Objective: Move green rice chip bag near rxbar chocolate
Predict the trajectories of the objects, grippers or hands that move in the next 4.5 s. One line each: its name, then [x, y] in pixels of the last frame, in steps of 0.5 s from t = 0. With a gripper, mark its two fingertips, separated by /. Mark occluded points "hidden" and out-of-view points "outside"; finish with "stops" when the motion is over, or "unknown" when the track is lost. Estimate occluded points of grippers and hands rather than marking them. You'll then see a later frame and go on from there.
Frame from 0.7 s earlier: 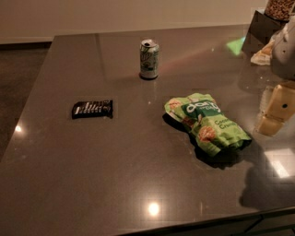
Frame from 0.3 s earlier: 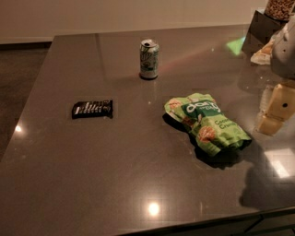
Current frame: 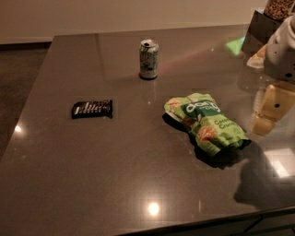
green rice chip bag: [207, 123] [207, 123] [207, 123] [207, 123] [197, 121] [182, 117] [167, 114] [150, 105] [144, 103] [144, 105]
robot gripper: [257, 132]/[249, 64] [227, 143]/[235, 80] [208, 153]/[224, 98] [203, 150]/[217, 106] [192, 144]/[203, 111] [177, 137]/[185, 113] [163, 130]/[167, 115] [147, 120]/[151, 107] [141, 118]/[146, 102] [141, 120]/[147, 99]

